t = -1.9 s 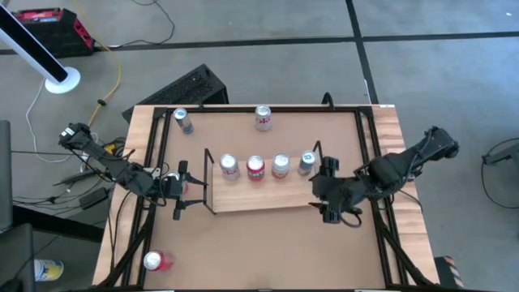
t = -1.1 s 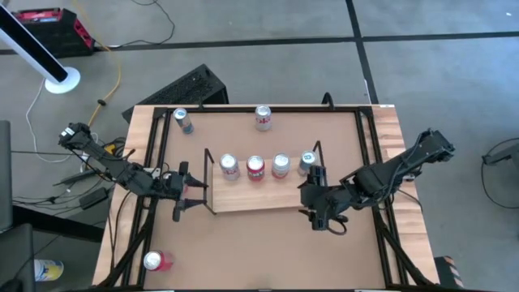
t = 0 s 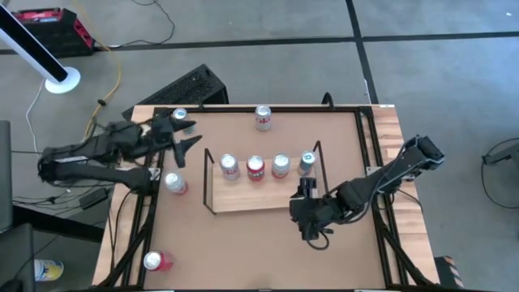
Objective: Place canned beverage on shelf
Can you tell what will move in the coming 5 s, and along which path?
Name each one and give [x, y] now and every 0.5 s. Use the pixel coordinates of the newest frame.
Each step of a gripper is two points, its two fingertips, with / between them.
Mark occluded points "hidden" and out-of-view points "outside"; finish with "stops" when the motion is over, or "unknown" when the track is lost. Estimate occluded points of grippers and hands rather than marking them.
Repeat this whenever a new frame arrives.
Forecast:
robot's left gripper: [198, 123]/[204, 135] [242, 99]/[248, 108] [259, 89]/[267, 98] [259, 86]/[270, 97] [258, 89]/[268, 101] [251, 90]/[260, 100] [258, 102]/[266, 114] [262, 103]/[269, 115] [260, 101]/[268, 114] [260, 105]/[266, 117] [261, 108]/[267, 121]

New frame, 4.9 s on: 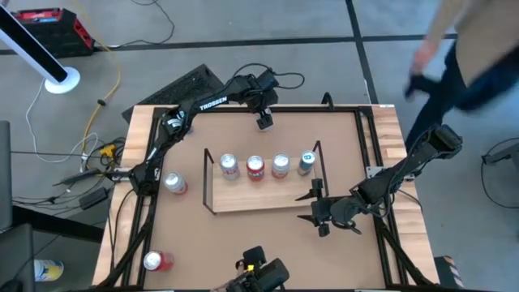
silver Diet Coke can: [263, 118] [262, 117] [259, 122] [253, 138] [244, 161] [235, 183] [230, 195] stops
robot's left gripper: [261, 108]/[267, 121] [261, 108]/[266, 120] [257, 100]/[261, 113] [249, 133]/[249, 151] [237, 177]/[235, 196] [238, 193]/[235, 211] [230, 185]/[230, 201] stops

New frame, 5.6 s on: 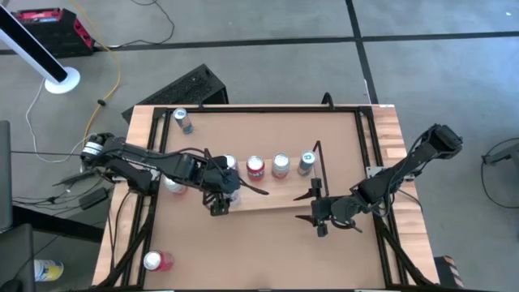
robot's left gripper: [232, 180]/[232, 199] [228, 170]/[228, 191] [208, 150]/[211, 172] [194, 149]/[199, 170] [189, 204]/[188, 225] [194, 236]/[196, 256] [201, 244]/[200, 266] [176, 257]/[179, 279] [163, 253]/[170, 274] [155, 248]/[159, 271] [155, 249]/[159, 270]
robot's right gripper: [296, 216]/[294, 200] [296, 216]/[294, 200] [296, 217]/[294, 201] [291, 215]/[290, 199] [287, 204]/[286, 188] [284, 198]/[284, 182] [283, 203]/[281, 187] [287, 216]/[284, 199] [289, 220]/[286, 204] [288, 217]/[285, 200] [287, 216]/[284, 200]

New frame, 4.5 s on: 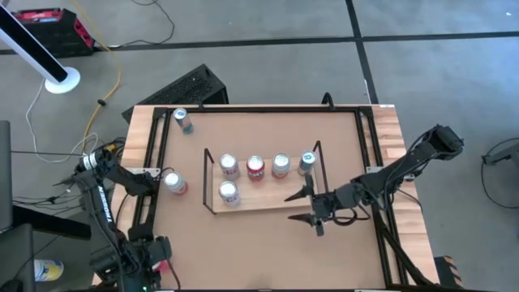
red soda can: [158, 260] [158, 260] [159, 261] [159, 261] [176, 258] [203, 252] [241, 214] [257, 198] [257, 192] stops
robot's left gripper: [155, 248]/[159, 271] [155, 249]/[159, 270] [155, 251]/[157, 272] [152, 251]/[155, 272] [156, 253]/[158, 271] [193, 245]/[199, 262] [233, 206]/[240, 219] [249, 188]/[258, 200] [248, 184]/[258, 196] stops

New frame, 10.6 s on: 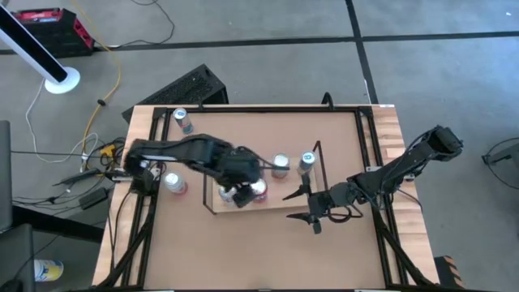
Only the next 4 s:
robot's left gripper: [235, 172]/[247, 191] [229, 167]/[232, 193] [208, 142]/[215, 168] [188, 140]/[199, 162] [183, 145]/[193, 164] [161, 158]/[177, 170] [166, 170]/[179, 184] [168, 172]/[180, 187] [171, 173]/[182, 187]
robot's right gripper: [286, 215]/[283, 199] [272, 208]/[271, 204] [273, 199]/[273, 199] [269, 192]/[269, 192] [271, 194]/[271, 193] [276, 207]/[276, 207] stops

